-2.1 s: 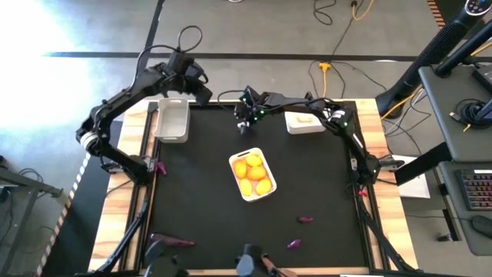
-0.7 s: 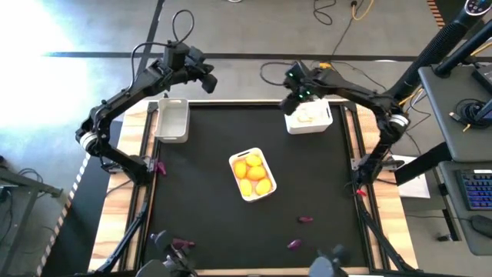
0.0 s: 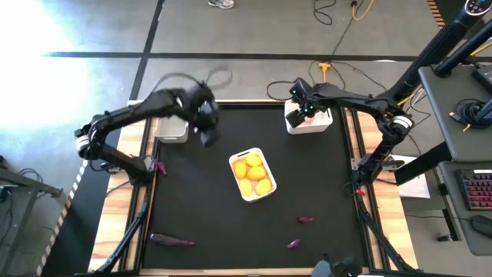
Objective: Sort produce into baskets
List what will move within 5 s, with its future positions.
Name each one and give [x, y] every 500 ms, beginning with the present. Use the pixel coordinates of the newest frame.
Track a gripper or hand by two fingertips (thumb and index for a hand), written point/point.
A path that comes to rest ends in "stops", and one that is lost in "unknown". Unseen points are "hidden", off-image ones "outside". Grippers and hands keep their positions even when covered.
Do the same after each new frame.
left gripper: [209, 125]/[214, 112] [192, 154]/[198, 140] [185, 167]/[191, 153] [175, 169]/[181, 156] [163, 171]/[170, 159] [160, 174]/[165, 163] [160, 174]/[166, 167] [160, 173]/[167, 173] [178, 143]/[184, 142] [185, 120]/[191, 117] [173, 119]/[180, 116]
right gripper: [304, 122]/[309, 111] [292, 122]/[294, 109] [280, 137]/[280, 123] [274, 145]/[275, 130] [273, 149]/[274, 135] [273, 153]/[274, 138] [273, 154]/[274, 140] [273, 155]/[274, 141] [273, 156]/[274, 142] [274, 165]/[273, 151] [276, 178]/[274, 164]

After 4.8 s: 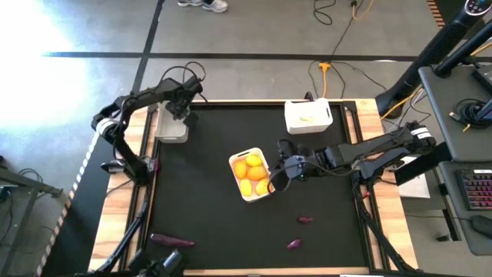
small purple eggplant: [157, 165] [157, 165] [157, 165] [157, 165] [157, 165] [157, 165] [157, 169] [158, 175] [159, 178] stops
left gripper: [174, 118]/[180, 116] [171, 122]/[181, 115] [176, 136]/[184, 126] [173, 154]/[180, 142] [165, 164]/[168, 153] [158, 168]/[154, 159] [159, 170]/[154, 164] [161, 174]/[155, 169] [163, 170]/[155, 163] [163, 172]/[156, 165] [163, 179]/[156, 171]
right gripper: [275, 177]/[273, 163] [278, 179]/[274, 165] [267, 155]/[271, 141] [258, 138]/[267, 125] [260, 139]/[267, 126] [266, 148]/[271, 135] stops

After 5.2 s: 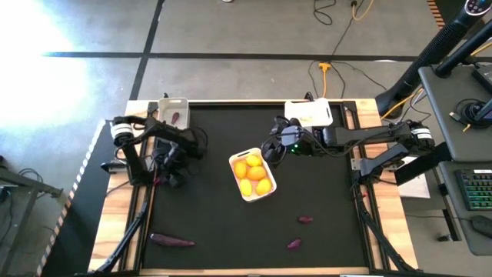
small purple eggplant: [159, 179] [162, 180] [168, 152] [175, 118] [176, 121] hidden hidden hidden [178, 122] stops
left gripper: [162, 182]/[156, 174] [165, 182]/[160, 176] [171, 154]/[165, 149] [178, 119]/[171, 115] [179, 121]/[169, 116] [181, 122]/[171, 114] [179, 151]/[173, 140] [174, 200]/[173, 185] [169, 249]/[174, 230] [168, 247]/[171, 233] [169, 245]/[171, 235]
right gripper: [266, 148]/[271, 135] [266, 148]/[271, 135] [267, 156]/[271, 143] [269, 166]/[271, 152] [278, 180]/[276, 166] [276, 176]/[275, 161] [270, 172]/[269, 158] [265, 175]/[263, 160] [260, 177]/[258, 162] stops

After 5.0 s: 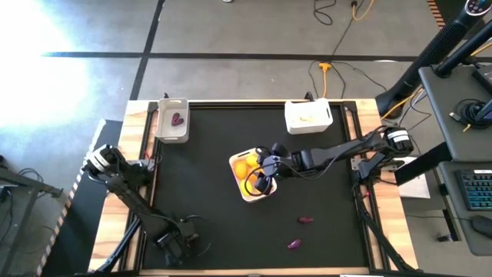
long dark eggplant: [175, 240] [181, 200] [168, 122] [165, 115] [172, 116] [177, 120] [178, 123] stops
left gripper: [169, 245]/[171, 235] [179, 207]/[176, 195] [174, 122]/[164, 118] [171, 117]/[161, 113] [177, 118]/[167, 114] [183, 121]/[171, 118] [186, 123]/[171, 119] [187, 121]/[172, 116] [190, 115]/[178, 109] [193, 122]/[192, 113] [194, 125]/[199, 115]
right gripper: [261, 178]/[258, 164] [261, 169]/[260, 155] [271, 178]/[268, 163] [291, 198]/[286, 183] [301, 215]/[296, 201] [307, 223]/[302, 209] [309, 227]/[306, 213] [306, 226]/[304, 213] [306, 224]/[305, 215] [300, 205]/[299, 197] [275, 149]/[275, 142]

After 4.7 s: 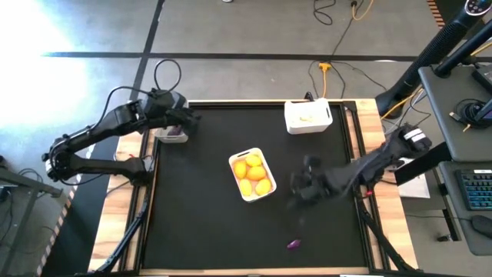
left gripper: [194, 125]/[200, 116] [194, 125]/[199, 115] [197, 121]/[203, 110] [201, 118]/[208, 106] [214, 120]/[224, 112] [228, 123]/[238, 118] [237, 125]/[246, 118] [246, 129]/[254, 119] [253, 130]/[260, 120] stops
right gripper: [297, 192]/[296, 185] [260, 121]/[261, 113] [257, 125]/[258, 117] [254, 129]/[256, 119] [261, 125]/[263, 112] [291, 172]/[289, 157] [294, 192]/[290, 178] [294, 201]/[290, 187] stops
hand on the left: outside outside outside outside outside outside [216, 265]/[227, 253] [218, 268]/[229, 256] [222, 272]/[232, 260] [224, 275]/[233, 263] outside

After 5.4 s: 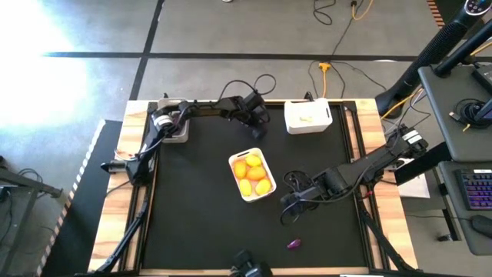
left gripper: [256, 127]/[267, 119] [256, 126]/[267, 118] [255, 125]/[267, 116] [256, 125]/[268, 115] [258, 125]/[270, 115] [260, 122]/[273, 113] [262, 121]/[274, 112] [260, 122]/[275, 114] [258, 124]/[273, 117] [258, 121]/[273, 113] [259, 118]/[272, 110]

